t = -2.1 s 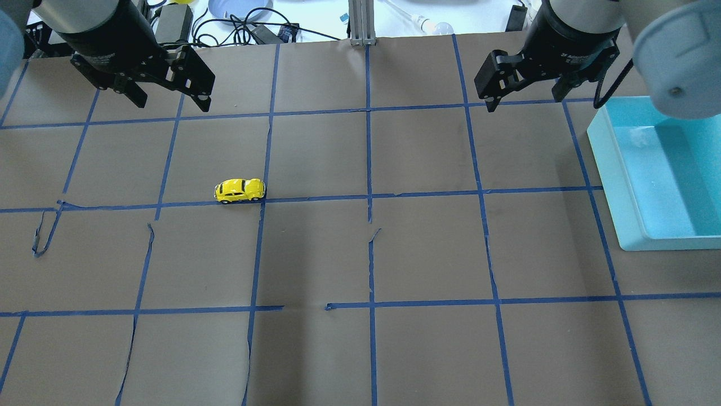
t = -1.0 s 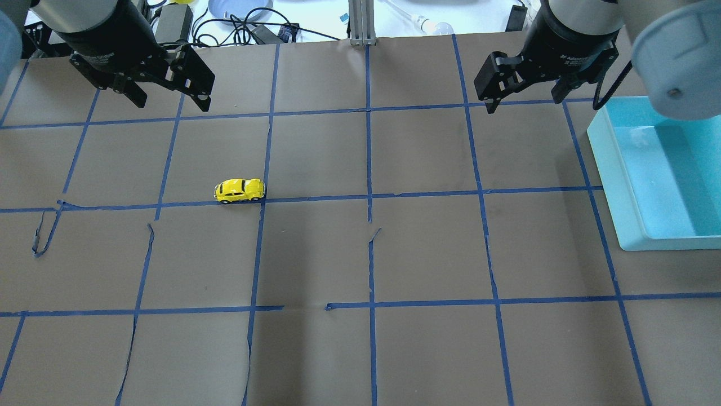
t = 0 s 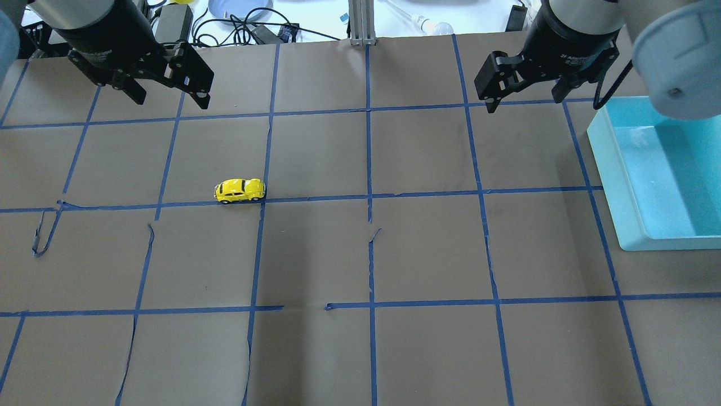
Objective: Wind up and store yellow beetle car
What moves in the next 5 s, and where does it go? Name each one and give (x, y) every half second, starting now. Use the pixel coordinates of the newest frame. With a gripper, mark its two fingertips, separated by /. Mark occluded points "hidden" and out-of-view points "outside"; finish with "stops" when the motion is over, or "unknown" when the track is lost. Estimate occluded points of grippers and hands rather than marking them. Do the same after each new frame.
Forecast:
robot's left gripper: (146, 100)/(205, 104) (146, 100)/(204, 103) (146, 99)/(204, 102) (145, 100)/(204, 104) (148, 98)/(206, 101) (154, 94)/(209, 99) (172, 107)/(221, 117) (202, 131)/(240, 149) (221, 146)/(245, 172) (228, 151)/(238, 182) (232, 164)/(233, 197)

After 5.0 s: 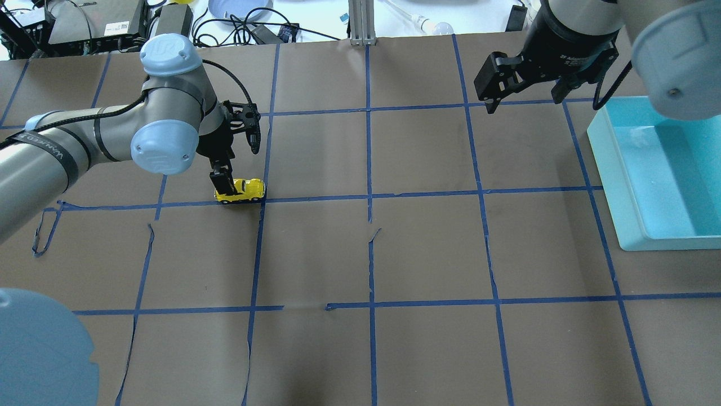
yellow beetle toy car: (240, 191) (240, 191) (240, 191) (240, 191) (238, 191) (221, 194) (196, 195) (170, 197) (166, 198) (193, 197) (274, 192)
robot's left gripper: (232, 163)/(233, 196) (236, 167)/(236, 201) (238, 172)/(236, 205) (240, 175)/(238, 205) (240, 182)/(239, 201) (222, 185)/(221, 200) (200, 187)/(198, 202) (174, 190)/(171, 205) (149, 189)/(145, 207) (144, 176)/(137, 210) (147, 176)/(139, 210)

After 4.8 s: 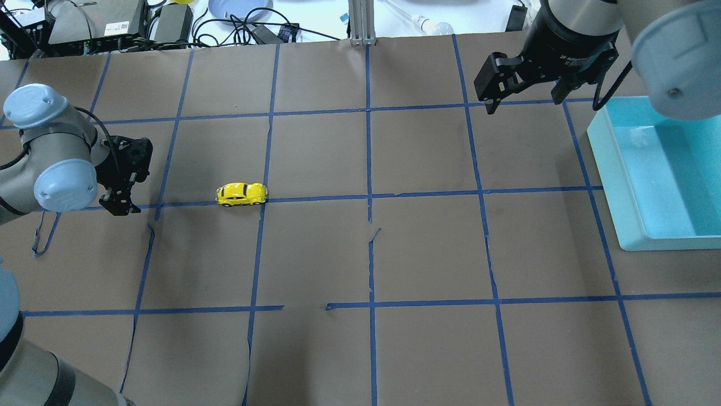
yellow beetle toy car: (241, 194) (342, 189) (365, 188) (380, 187) stops
robot's left gripper: (146, 176)/(139, 210) (148, 174)/(140, 209) (155, 163)/(149, 199) (177, 130)/(179, 166) (192, 109)/(209, 146) (189, 111)/(224, 141) (187, 114)/(239, 124) (177, 122)/(234, 124) stops
robot's right gripper: (491, 108)/(553, 99) (491, 107)/(553, 99) (491, 107)/(552, 99) (491, 108)/(552, 100) (455, 126)/(508, 117) (393, 147)/(436, 133) (371, 168)/(402, 144) (378, 189)/(389, 155) (381, 201)/(383, 167) (381, 198)/(382, 180) (382, 192)/(383, 175)

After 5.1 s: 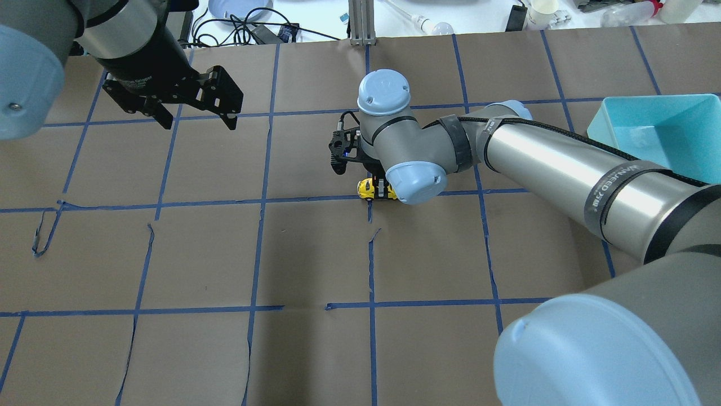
yellow beetle toy car: (383, 188) (440, 156) (544, 133) (632, 150) (666, 173) (669, 188) (667, 198) stops
robot's right gripper: (386, 189)/(386, 172) (435, 162)/(436, 144) (541, 141)/(540, 122) (644, 156)/(638, 138) (678, 182)/(670, 164) (672, 202)/(665, 184) (688, 193)/(679, 159) (678, 161)/(678, 120) (604, 138)/(629, 98) (503, 126)/(558, 106) (472, 125)/(534, 118)

